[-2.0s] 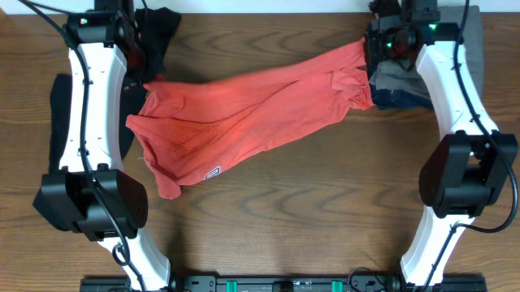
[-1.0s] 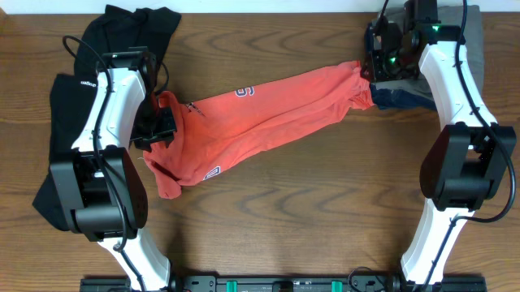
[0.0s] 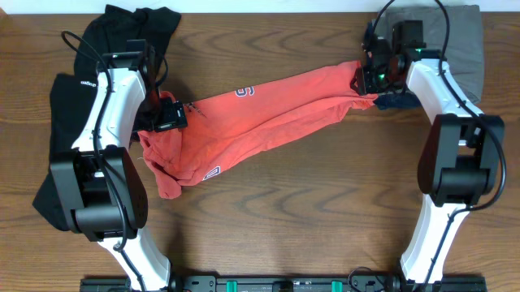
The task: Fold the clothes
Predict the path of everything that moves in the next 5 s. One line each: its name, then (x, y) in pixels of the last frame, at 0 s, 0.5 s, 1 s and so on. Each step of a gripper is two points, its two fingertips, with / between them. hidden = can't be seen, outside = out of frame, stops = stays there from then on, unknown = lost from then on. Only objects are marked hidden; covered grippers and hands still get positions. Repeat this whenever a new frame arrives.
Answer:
red printed t-shirt: (246, 122) (246, 122) (248, 122) (249, 121) (267, 114) (252, 122) (245, 126) stops
robot's left gripper: (141, 138)/(179, 130) (141, 137)/(179, 129) (141, 137)/(179, 129) (141, 135)/(179, 127) (141, 129)/(179, 121) (142, 125)/(178, 117) (142, 125)/(178, 116) (142, 125)/(179, 117) (154, 144)/(187, 132) (175, 145)/(202, 131) (183, 142)/(207, 130)
robot's right gripper: (351, 85)/(367, 83) (351, 92)/(361, 90) (338, 93)/(338, 93) (361, 80)/(361, 80) (377, 64)/(377, 64) (325, 77)/(325, 77) (285, 99)/(288, 98) (247, 115)/(263, 105) (293, 95)/(312, 91) (302, 95)/(323, 90) (303, 95)/(323, 90)

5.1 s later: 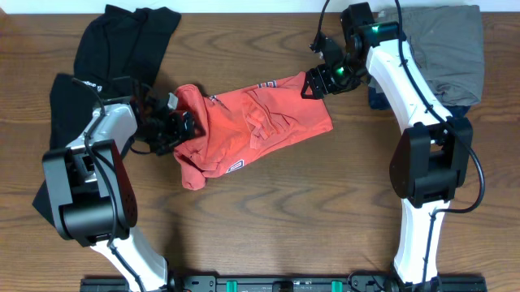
red printed t-shirt: (244, 127) (245, 127) (237, 129) (232, 129) (258, 122) (270, 129) (270, 127) (269, 125) stops
robot's left gripper: (184, 143)/(204, 134) (191, 145)/(192, 145) (174, 130)/(174, 130) (191, 127)/(192, 127) (255, 106)/(256, 106) (270, 108)/(299, 119) (250, 94)/(283, 99) (178, 50)/(216, 48) (157, 68)/(194, 61) stops
robot's right gripper: (303, 95)/(323, 90) (305, 95)/(312, 93) (301, 110)/(301, 110) (299, 116)/(299, 116) (299, 116)/(299, 116) (299, 115)/(299, 115) (329, 61)/(334, 61) (274, 87)/(285, 81) (250, 109)/(261, 98) (272, 87)/(272, 87) (282, 67)/(297, 59)

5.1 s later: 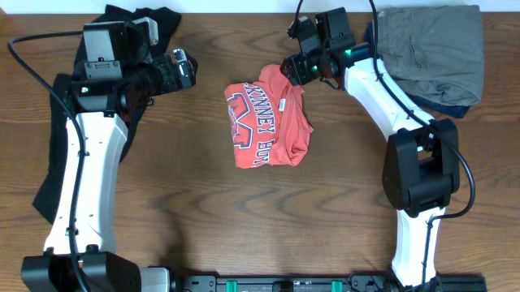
red printed t-shirt: (269, 121) (269, 121) (269, 121) (272, 121) (279, 122) (279, 122) (279, 122) (279, 122) (251, 116) (287, 77) (362, 30)
robot's left gripper: (158, 71)/(195, 63) (155, 74)/(193, 66) (155, 78)/(192, 69) (155, 79)/(192, 71) stops
robot's right gripper: (281, 73)/(301, 64) (275, 118)/(297, 114) (279, 134)/(293, 131) (300, 135)/(300, 135) (312, 138)/(332, 135) (312, 111)/(332, 108) (297, 112)/(320, 107) (283, 123)/(298, 118) (266, 106)/(266, 106) (294, 62)/(294, 62) (404, 5)/(404, 6)

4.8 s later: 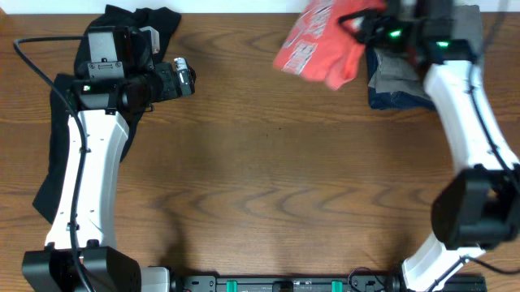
red printed t-shirt: (327, 38) (414, 18) (437, 8) (435, 44) (439, 45) (440, 48) stops
robot's left gripper: (156, 81)/(193, 74) (156, 81)/(193, 74) (156, 82)/(193, 74) (156, 82)/(193, 74) (156, 82)/(193, 74) (157, 83)/(194, 75) (162, 89)/(197, 81) stops
robot's right gripper: (348, 18)/(349, 18) outside outside (434, 51)/(451, 72) (432, 37)/(465, 50) (433, 12)/(477, 12) (413, 44)/(450, 43) (436, 12)/(482, 9) outside (463, 13)/outside (432, 95)/(498, 86)

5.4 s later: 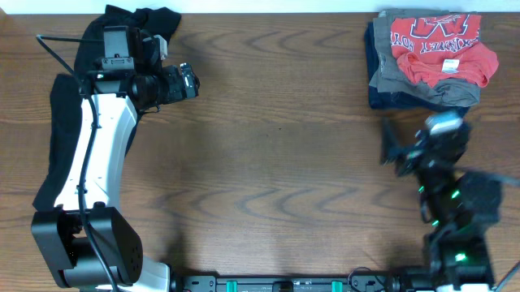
robot's left gripper: (162, 90)/(197, 82) (162, 90)/(197, 82) (162, 90)/(197, 82) (162, 90)/(197, 82) (162, 90)/(197, 82) (153, 89)/(191, 81) (127, 103)/(176, 108) (143, 143)/(188, 147) (139, 153)/(184, 156) (144, 163)/(186, 164) (143, 163)/(186, 164)
robot's right gripper: (377, 123)/(429, 109) (372, 160)/(417, 154) (372, 165)/(416, 159) stops

